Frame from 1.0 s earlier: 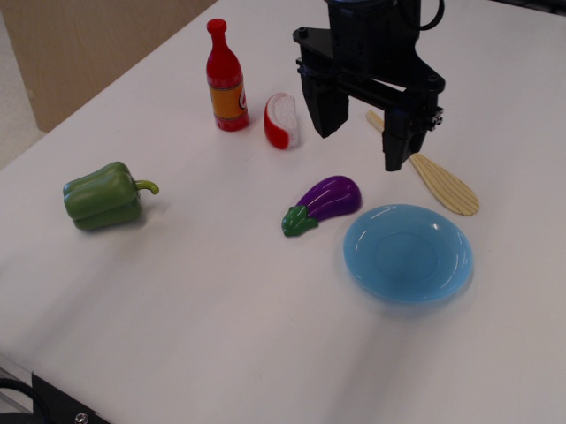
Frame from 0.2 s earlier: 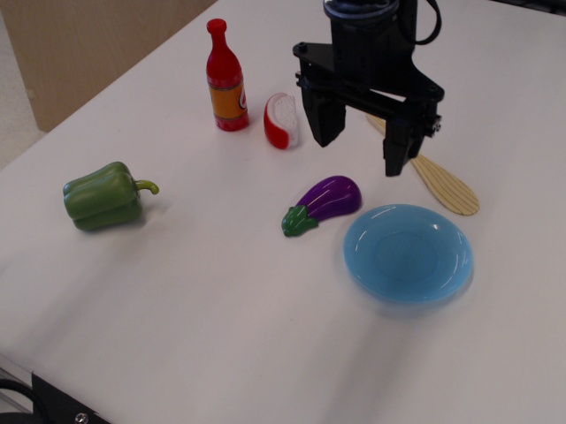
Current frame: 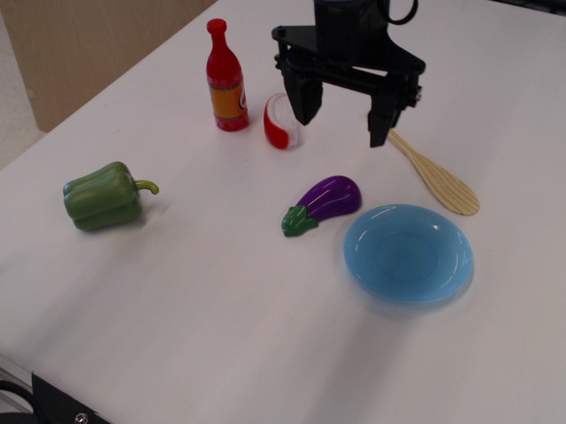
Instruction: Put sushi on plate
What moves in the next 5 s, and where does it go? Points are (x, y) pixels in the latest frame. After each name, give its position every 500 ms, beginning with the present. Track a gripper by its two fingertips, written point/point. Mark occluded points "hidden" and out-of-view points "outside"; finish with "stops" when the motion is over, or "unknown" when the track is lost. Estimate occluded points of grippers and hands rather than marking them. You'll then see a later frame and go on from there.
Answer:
red and white toy sushi: (281, 121) (281, 121) (281, 121) (285, 121) (300, 122) (300, 122) (300, 122) (300, 122) (300, 150) (344, 165) (422, 246)
black robot gripper: (305, 124)/(376, 146) (273, 123)/(340, 133) (264, 122)/(326, 124) (268, 125)/(327, 125) (280, 136)/(339, 138) (277, 137)/(333, 137) (271, 140)/(325, 136) (278, 138)/(319, 135) (277, 168)/(320, 165) (316, 179)/(365, 186) (391, 254)/(446, 273)

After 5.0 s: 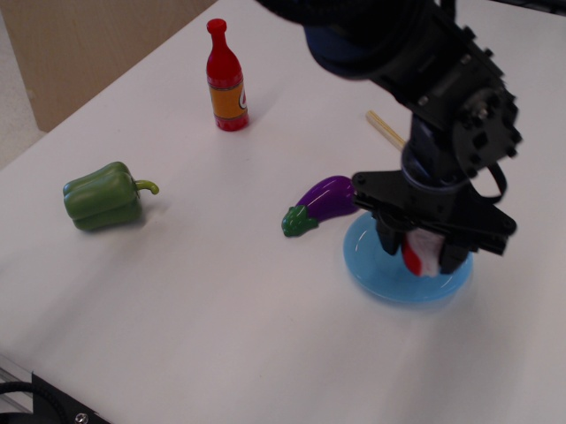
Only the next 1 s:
red and white toy sushi: (422, 246) (417, 259) (377, 249)
black robot gripper: (391, 254)/(446, 273) (387, 265)/(443, 283) (343, 249)/(410, 264)

